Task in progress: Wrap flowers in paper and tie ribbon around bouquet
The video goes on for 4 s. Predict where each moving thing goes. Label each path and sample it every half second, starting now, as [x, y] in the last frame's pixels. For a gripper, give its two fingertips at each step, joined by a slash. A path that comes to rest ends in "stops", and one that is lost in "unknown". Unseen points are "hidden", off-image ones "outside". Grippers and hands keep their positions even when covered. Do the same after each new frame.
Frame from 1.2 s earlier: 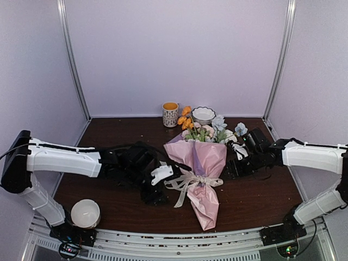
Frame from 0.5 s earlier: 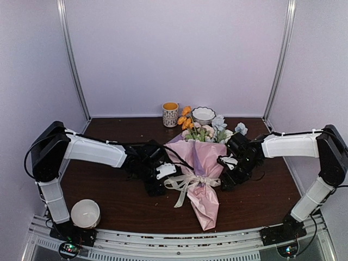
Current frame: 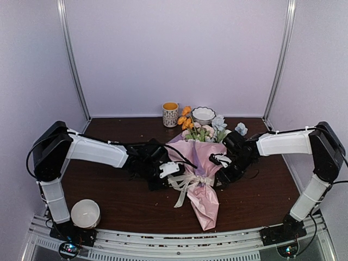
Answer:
robot's left gripper: [167, 183]/[168, 187] [167, 184]/[167, 184] [164, 173]/[168, 184] [168, 179]/[169, 186] [169, 181]/[169, 181] [168, 166]/[168, 166] [160, 170]/[160, 170] [160, 176]/[160, 176] [150, 154]/[163, 166]
robot's right gripper: [214, 187]/[223, 183] [216, 185]/[217, 185] [216, 184]/[216, 184] [216, 184]/[216, 184] [217, 185]/[217, 185] [221, 200]/[221, 200] [222, 201]/[222, 201] [222, 200]/[222, 200] [235, 157]/[251, 159]

